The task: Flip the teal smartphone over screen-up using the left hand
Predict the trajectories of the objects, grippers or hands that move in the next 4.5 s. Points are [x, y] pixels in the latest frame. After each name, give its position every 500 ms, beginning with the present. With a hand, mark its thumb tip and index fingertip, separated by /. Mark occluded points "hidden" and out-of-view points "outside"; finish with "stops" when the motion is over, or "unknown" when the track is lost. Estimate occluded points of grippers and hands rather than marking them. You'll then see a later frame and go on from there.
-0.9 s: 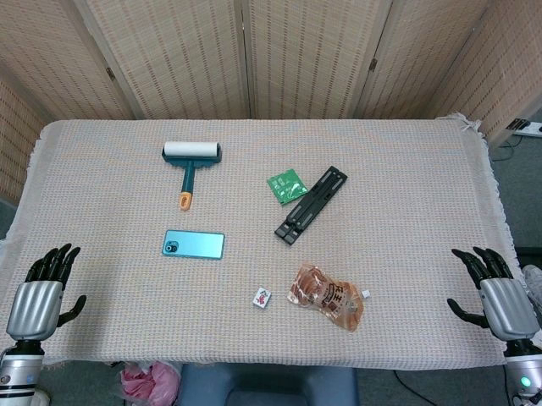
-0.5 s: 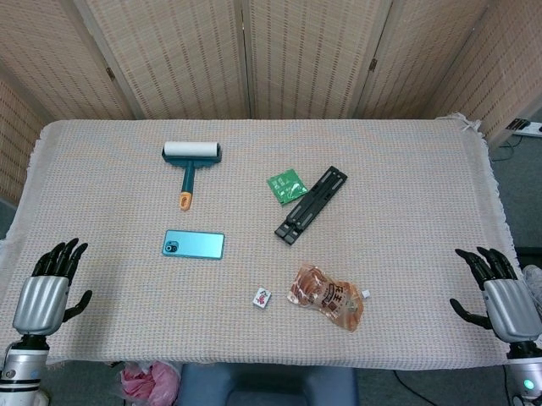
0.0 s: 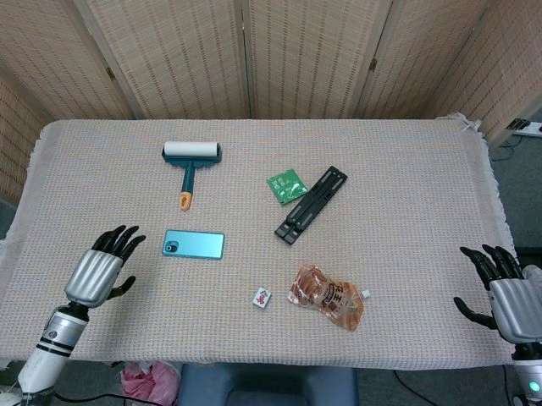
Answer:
teal smartphone: [193, 244] [193, 244] [193, 244] [193, 244] [192, 244] [191, 243] [188, 245] [180, 239] stops
left robot hand: [133, 277]/[145, 237] [168, 275]/[185, 239] [179, 269]/[193, 235] [188, 262]/[199, 233] [189, 258]/[199, 232] [187, 255]/[195, 234] [182, 249]/[186, 236] [170, 222]/[176, 196] [141, 227]/[143, 191] [87, 274]/[80, 233]
right robot hand: [455, 299]/[461, 248] [453, 299]/[458, 249] [455, 299]/[461, 249] [456, 299]/[462, 250] [457, 300]/[463, 250] [459, 301]/[465, 251] [460, 302]/[467, 252] [463, 303]/[471, 253] [462, 302]/[469, 252] [449, 297]/[451, 247]

